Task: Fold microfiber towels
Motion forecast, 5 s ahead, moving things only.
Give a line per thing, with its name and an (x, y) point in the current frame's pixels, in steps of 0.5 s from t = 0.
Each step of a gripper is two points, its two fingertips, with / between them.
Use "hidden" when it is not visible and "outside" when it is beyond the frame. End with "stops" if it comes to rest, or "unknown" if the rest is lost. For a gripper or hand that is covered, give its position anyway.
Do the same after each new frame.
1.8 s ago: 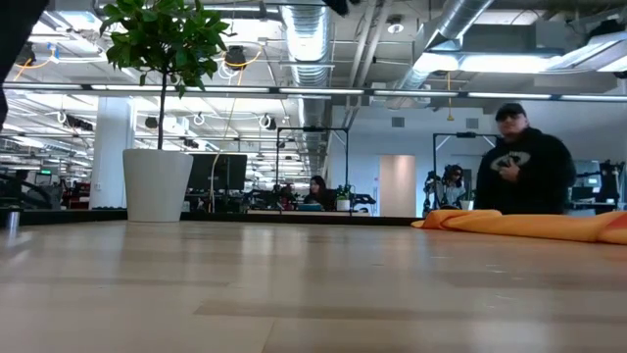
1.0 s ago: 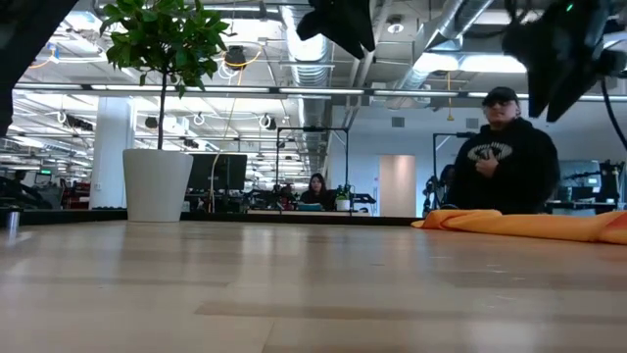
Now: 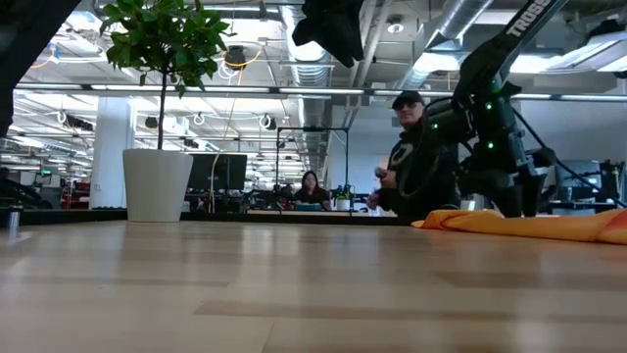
orange microfiber towel: (544, 226) (524, 226) (495, 224) (468, 231) (468, 231) (468, 231) (468, 231) (470, 230) (482, 200) (451, 186) (451, 187)
robot's left gripper: (352, 65)/(360, 59) (337, 71)/(344, 66) (335, 69)/(342, 63) (329, 70)/(336, 65) (328, 70)/(335, 65) (330, 70)/(337, 64) (331, 70)/(337, 64) (330, 70)/(337, 64) (351, 61)/(358, 54) (420, 75)/(431, 68) (458, 81)/(472, 74)
robot's right gripper: (517, 229)/(532, 220) (472, 235)/(485, 231) (429, 214)/(437, 217) (511, 166)/(504, 173) outside/(586, 180) outside/(625, 220) outside/(614, 251) outside (551, 138)/(551, 139) (483, 97)/(483, 97) (481, 97)/(481, 97)

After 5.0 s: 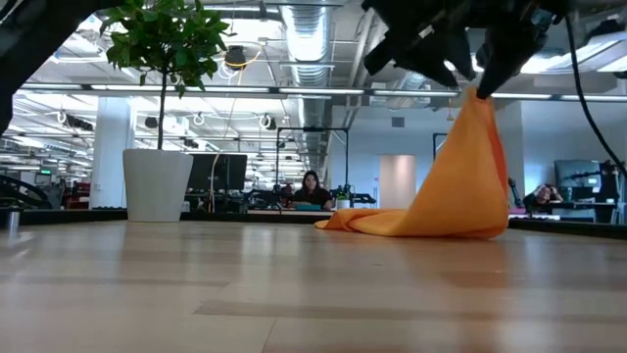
orange microfiber towel: (451, 187) (451, 188) (451, 188) (447, 186) (447, 183) (432, 174) (399, 150) (376, 133) (355, 136) (334, 135) (343, 103)
robot's left gripper: (458, 81)/(472, 74) (461, 97)/(477, 93) (465, 108)/(482, 104) (447, 127)/(463, 124) (456, 120)/(471, 116) (450, 126)/(451, 126) (402, 70)/(402, 70) (373, 30)/(373, 30) (336, 60)/(336, 59) (339, 37)/(339, 37) (348, 12)/(348, 12)
robot's right gripper: (481, 97)/(481, 97) (479, 99)/(479, 99) (476, 101)/(476, 101) (473, 101)/(473, 101) (463, 76)/(463, 76) (473, 79)/(473, 79) (476, 70)/(476, 70) (447, 38)/(447, 38) (415, 60)/(415, 60) (410, 42)/(410, 42) (420, 22)/(420, 22)

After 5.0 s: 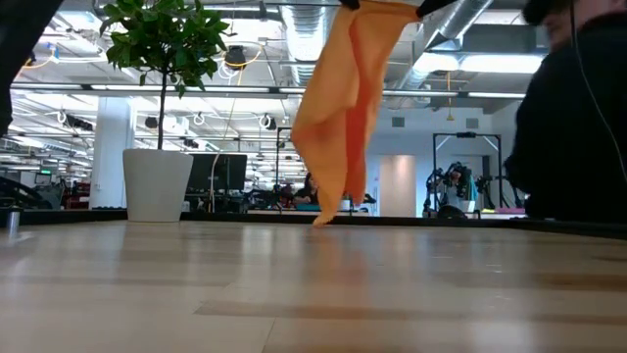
orange microfiber towel: (343, 103) (423, 169) (451, 180) (467, 187) (463, 188) (459, 189) (457, 189) (450, 185) (430, 172) (387, 155) (375, 128)
robot's left gripper: (348, 12)/(348, 12) (336, 40)/(336, 40) (355, 52)/(355, 52) (390, 95)/(395, 91) (438, 206)/(442, 216) (462, 232)/(468, 246) (452, 241)/(454, 247) (443, 207)/(443, 207) (406, 88)/(406, 88) (346, 44)/(346, 44) (330, 25)/(330, 25)
robot's right gripper: (420, 22)/(420, 22) (493, 46)/(493, 46) (519, 58)/(519, 59) (515, 60)/(515, 60) (506, 64)/(506, 64) (502, 65)/(501, 65) (502, 65)/(501, 65) (501, 68)/(501, 68) (508, 76)/(508, 76) (465, 70)/(465, 70) (445, 34)/(445, 34)

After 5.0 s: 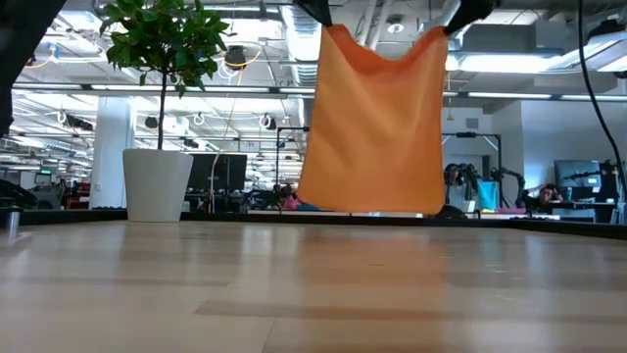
orange microfiber towel: (375, 128) (390, 143) (405, 158) (414, 175) (412, 194) (410, 204) (411, 210) (410, 225) stops
robot's left gripper: (330, 25)/(330, 25) (323, 59)/(323, 59) (306, 69)/(306, 69) (295, 101)/(295, 101) (304, 139)/(304, 139) (301, 168)/(301, 168) (295, 169)/(300, 170) (298, 172)/(306, 173) (304, 200)/(299, 207) (298, 215)/(295, 222) (291, 228)/(288, 235)
robot's right gripper: (445, 34)/(445, 34) (485, 54)/(485, 54) (526, 82)/(526, 82) (558, 121)/(558, 122) (522, 157)/(522, 157) (500, 167)/(500, 167) (483, 165)/(485, 165) (481, 159)/(488, 160) (489, 127)/(488, 138) stops

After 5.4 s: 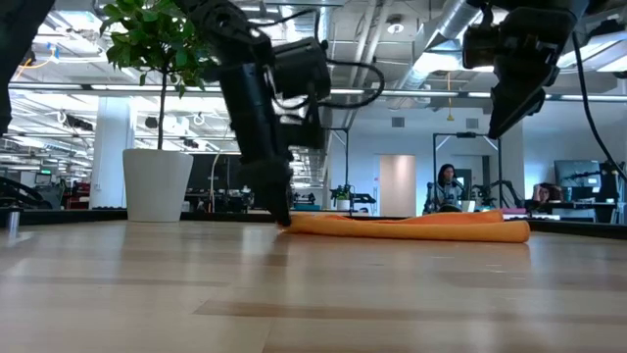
orange microfiber towel: (406, 227) (407, 213) (429, 214) (450, 214) (468, 217) (474, 221) (474, 224) stops
robot's left gripper: (287, 227)/(287, 227) (352, 169)/(352, 169) (411, 163)/(411, 163) (460, 157)/(460, 157) (489, 157)/(489, 157) (501, 177)/(501, 177) (507, 180)/(508, 181) (484, 161)/(491, 168) (428, 68)/(435, 63) (390, 18)/(396, 12) (381, 14)/(387, 8)
robot's right gripper: (493, 126)/(492, 137) (504, 127)/(502, 137) (511, 96)/(509, 110) (517, 85)/(513, 101) (517, 85)/(513, 101) (517, 85)/(513, 101) (517, 85)/(513, 101) (537, 92)/(529, 107) (556, 127)/(529, 136) (536, 200)/(509, 200) (544, 244)/(515, 240)

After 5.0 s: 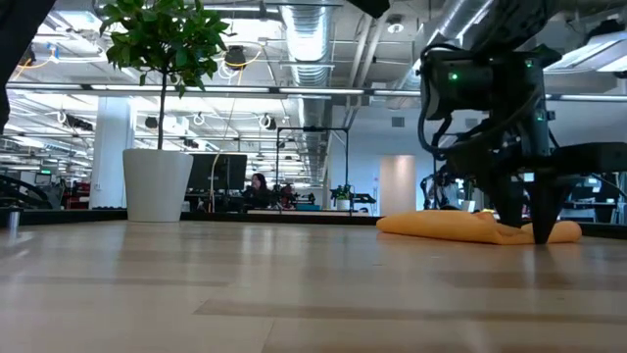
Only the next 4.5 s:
orange microfiber towel: (474, 227) (495, 222) (515, 216) (568, 195) (607, 218) (620, 181) hidden hidden hidden hidden
robot's left gripper: (381, 14)/(387, 8) (372, 5)/outside outside outside outside outside outside outside outside outside
robot's right gripper: (544, 244)/(515, 240) (534, 249)/(521, 245) (539, 213)/(538, 213) (625, 143)/(625, 143) outside outside outside outside outside outside

